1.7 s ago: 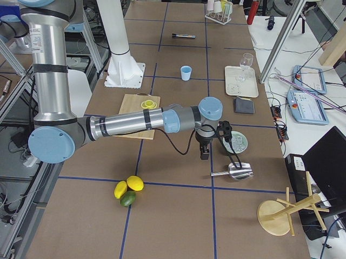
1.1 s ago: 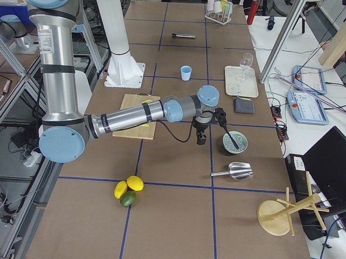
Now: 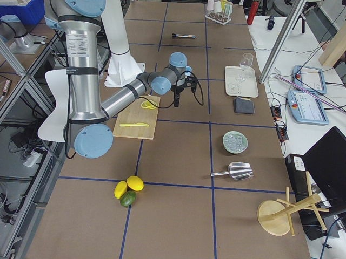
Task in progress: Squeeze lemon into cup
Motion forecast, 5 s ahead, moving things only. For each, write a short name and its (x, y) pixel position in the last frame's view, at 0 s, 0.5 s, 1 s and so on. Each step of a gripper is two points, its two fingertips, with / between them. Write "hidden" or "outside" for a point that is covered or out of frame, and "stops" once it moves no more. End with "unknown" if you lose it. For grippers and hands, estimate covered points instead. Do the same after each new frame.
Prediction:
lemon slice: (149, 103) (149, 103) (149, 103) (149, 103) (149, 103) (149, 103) (149, 102) (149, 101) (149, 100) (160, 88) (169, 78)
robot's right gripper: (166, 90)/(165, 101) (157, 93)/(155, 103) (153, 95)/(152, 105) (152, 98)/(150, 108) (151, 100)/(150, 109) (151, 100)/(150, 109) (151, 102)/(150, 108) (151, 101)/(150, 105) (151, 99)/(151, 102) (157, 90)/(157, 93) (174, 77)/(173, 79)

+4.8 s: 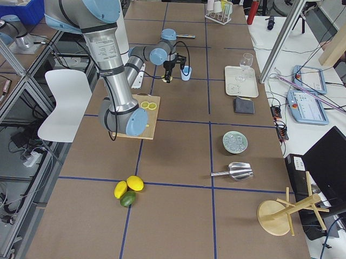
lemon slice: (167, 80) (174, 75) (181, 70) (187, 66) hidden hidden hidden hidden hidden hidden hidden
robot's left gripper: outside outside outside outside outside outside outside/(198, 3) (196, 18)/(194, 22) (192, 29)/(191, 34) (192, 32)/(190, 36) (191, 34)/(190, 38)
robot's right gripper: (168, 80)/(167, 83) (183, 68)/(181, 70) (190, 64)/(188, 67) (189, 66)/(187, 69) (189, 65)/(186, 70) (189, 65)/(184, 72) (190, 69)/(185, 78) (193, 82)/(189, 93) (194, 94)/(192, 105) stops

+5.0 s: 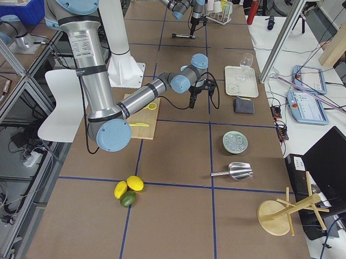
steel muddler with black tip: (184, 36) (184, 35) (186, 33) (187, 34) (191, 38) (195, 42) (196, 47) (192, 54) (188, 60) stops
robot's left gripper: (191, 34)/(190, 38) (190, 36)/(190, 38) (194, 33)/(193, 35) (196, 33)/(194, 34) (199, 35)/(197, 36) (205, 36)/(202, 37) (199, 41)/(197, 43) (194, 46)/(192, 48) (193, 52)/(191, 54) (192, 55)/(190, 57) (191, 56)/(189, 58)
robot's right gripper: (194, 96)/(191, 107) (194, 96)/(191, 108) (193, 97)/(190, 109) (192, 99)/(189, 111) (194, 106)/(192, 118) (196, 117)/(195, 131) (195, 120)/(194, 134) (194, 121)/(193, 135) (194, 122)/(193, 136) stops

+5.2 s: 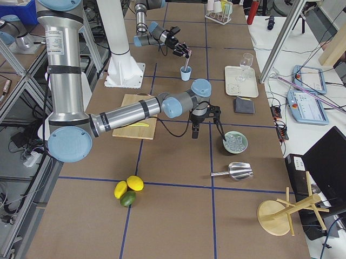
steel muddler with black tip: (187, 63) (192, 50) (197, 38) (202, 38) (207, 37) (202, 35) (191, 32) (187, 33) (184, 33) stops
robot's left gripper: (191, 55)/(189, 57) (192, 41)/(190, 42) (202, 26)/(200, 27) (210, 27)/(209, 30) (216, 31)/(214, 34) (209, 32)/(208, 34) (194, 30)/(194, 32) (191, 32)/(191, 34) stops

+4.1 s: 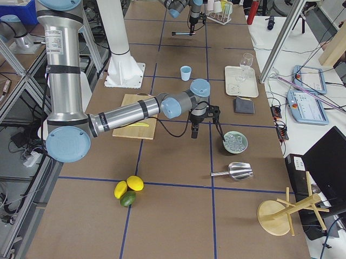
robot's left gripper: (190, 33)/(190, 35) (190, 33)/(190, 35) (191, 34)/(190, 36) (191, 33)/(191, 37) (192, 27)/(191, 32) (197, 8)/(195, 12) outside outside/(189, 0) stops
robot's right gripper: (195, 123)/(194, 137) (195, 123)/(194, 137) (195, 123)/(194, 137) (195, 123)/(194, 137) (196, 123)/(195, 137) (198, 130)/(198, 145) (197, 139)/(197, 155) (194, 151)/(195, 169) (194, 155)/(194, 173) stops

